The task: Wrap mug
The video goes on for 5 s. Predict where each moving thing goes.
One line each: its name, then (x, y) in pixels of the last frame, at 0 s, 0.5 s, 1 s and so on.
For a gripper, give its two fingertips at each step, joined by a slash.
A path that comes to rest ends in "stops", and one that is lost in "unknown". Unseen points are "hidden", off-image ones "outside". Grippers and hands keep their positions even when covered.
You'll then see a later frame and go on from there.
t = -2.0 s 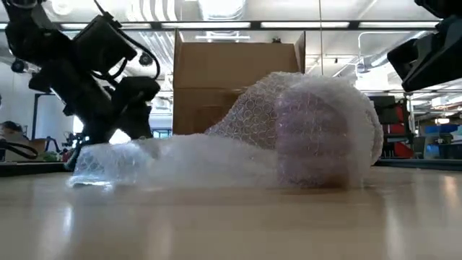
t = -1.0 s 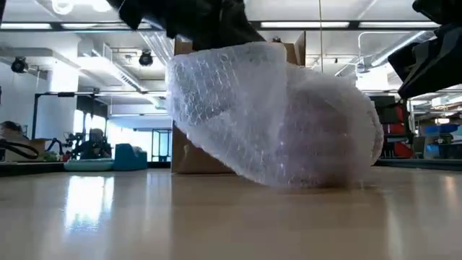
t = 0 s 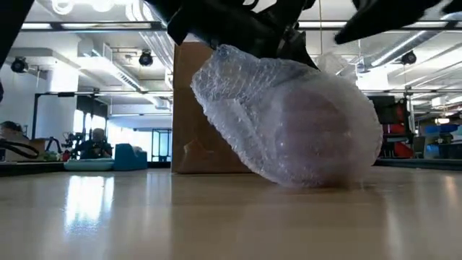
purple mug: (314, 138) (311, 136) (312, 136) (313, 136) (316, 136) (323, 136) (328, 136) (333, 136) stops
clear bubble wrap sheet: (288, 116) (284, 118) (283, 118) (283, 118) (297, 116) (320, 114) (325, 121) (330, 128) stops
left gripper: (322, 77)/(325, 75) (318, 78)/(321, 76) (284, 45)/(275, 43) (228, 63)/(226, 54) (219, 90)/(232, 76) (292, 49)/(294, 46) (304, 64)/(307, 60) (316, 78)/(319, 75) (323, 78)/(326, 75) (331, 79)/(333, 75) (335, 82)/(337, 78)
right gripper: (335, 40)/(341, 35) (321, 82)/(316, 74) (330, 84)/(323, 74) (336, 84)/(327, 74) (338, 84)/(328, 74) (343, 83)/(330, 73) (343, 81)/(327, 70) (344, 79)/(325, 68) (336, 78)/(318, 64) (327, 77)/(311, 60) (313, 71)/(301, 52)

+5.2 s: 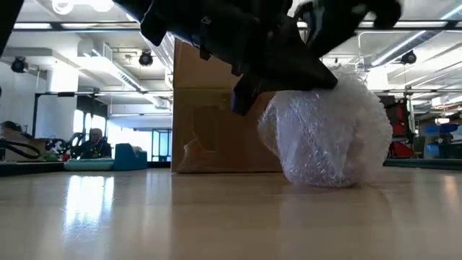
purple mug: (332, 135) (332, 135) (334, 134) (338, 134) (342, 134) (349, 133) (363, 132) (366, 131) (368, 134) stops
clear bubble wrap sheet: (328, 129) (331, 128) (334, 128) (338, 127) (341, 127) (347, 126) (360, 124) (364, 123) (368, 125) (369, 126) (371, 128)
left gripper: (334, 85)/(337, 82) (335, 85)/(338, 82) (336, 82)/(339, 78) (336, 81)/(339, 77) (336, 80)/(339, 76) (336, 78)/(339, 75) (336, 76)/(339, 70) (335, 75)/(342, 59) (342, 83)/(346, 77) (344, 86)/(346, 81) (343, 87)/(346, 82)
right gripper: (303, 65)/(295, 47) (319, 76)/(307, 65) (334, 78)/(323, 68) (339, 78)/(326, 69) (344, 78)/(329, 69) (353, 79)/(336, 71) (376, 82)/(350, 74) (379, 80)/(351, 73) (373, 78)/(350, 72) (347, 76)/(341, 65) (369, 84)/(352, 77)

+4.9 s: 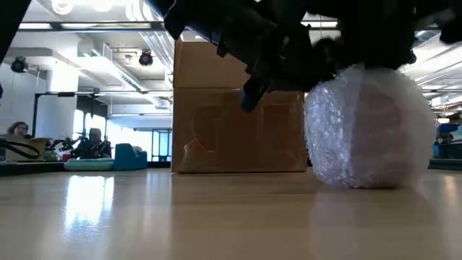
purple mug: (370, 134) (373, 134) (374, 134) (375, 134) (381, 134) (385, 133) (393, 132) (398, 131) (397, 132) (401, 133) (403, 134)
clear bubble wrap sheet: (370, 128) (373, 129) (373, 127) (375, 126) (384, 123) (387, 123) (391, 121) (393, 119) (393, 121) (398, 126) (401, 127)
left gripper: (344, 87)/(346, 82) (342, 86)/(345, 82) (342, 85)/(345, 81) (342, 84)/(345, 80) (342, 82)/(344, 78) (343, 82)/(346, 78) (347, 78)/(352, 67) (348, 75)/(357, 54) (350, 73)/(354, 66) (353, 76)/(362, 60) (360, 76)/(367, 62)
right gripper: (368, 84)/(352, 77) (371, 84)/(352, 78) (356, 73)/(347, 63) (365, 74)/(355, 64) (367, 73)/(356, 63) (367, 72)/(355, 62) (392, 76)/(377, 69) (388, 71)/(375, 65) (356, 58)/(351, 49) (386, 75)/(371, 68) (400, 78)/(379, 72)

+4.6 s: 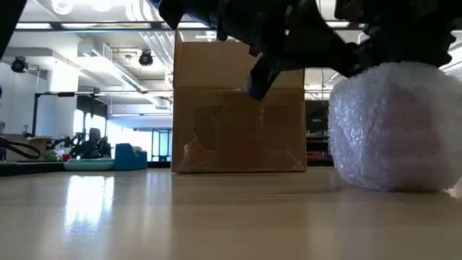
left gripper: (354, 77)/(364, 58) (362, 76)/(368, 63) (369, 75)/(372, 69) stops
right gripper: (396, 79)/(377, 74) (401, 77)/(379, 72) (407, 75)/(382, 70) (407, 73)/(383, 69) (391, 69)/(382, 62) (390, 71)/(380, 63) (393, 73)/(379, 66) (396, 75)/(378, 69) (392, 76)/(376, 69) (386, 76)/(372, 68) (380, 76)/(369, 67)

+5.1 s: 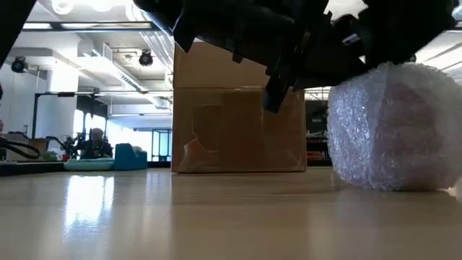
purple mug: (404, 134) (404, 134) (405, 134) (406, 134) hidden hidden (261, 16) hidden hidden hidden hidden
clear bubble wrap sheet: (399, 127) (400, 127) (401, 126) (402, 126) hidden hidden (261, 13) hidden hidden hidden hidden
left gripper: (373, 74)/(375, 70) (373, 74)/(375, 70) (374, 73)/(376, 69) (367, 70)/(370, 65) (334, 54)/(338, 47) (301, 37)/(306, 28) (288, 30)/(295, 19) (283, 57)/(289, 48) (289, 55)/(295, 47) (292, 37)/(297, 28) (262, 19)/(267, 11)
right gripper: (379, 76)/(368, 66) (385, 75)/(373, 66) (392, 75)/(378, 66) (397, 74)/(383, 66) outside outside outside (273, 54)/(258, 47) (276, 47)/(263, 40) (288, 25)/(278, 21) (312, 14)/(309, 13)

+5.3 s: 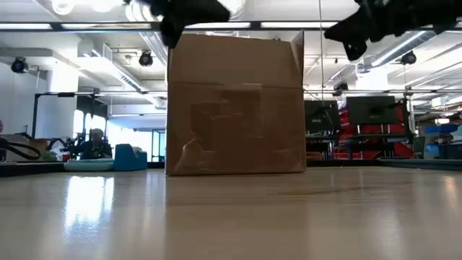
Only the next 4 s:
left gripper: (226, 20)/(230, 14) (189, 49)/(192, 43) (154, 75)/(156, 71) (137, 82)/(139, 78) (120, 72)/(121, 69) (121, 74)/(121, 70) (123, 86)/(123, 82) (124, 97)/(124, 93) (124, 109)/(125, 105)
right gripper: (324, 36)/(326, 32) (336, 53)/(338, 49) (347, 69)/(349, 65) (352, 70)/(354, 66) (357, 76)/(359, 72) stops

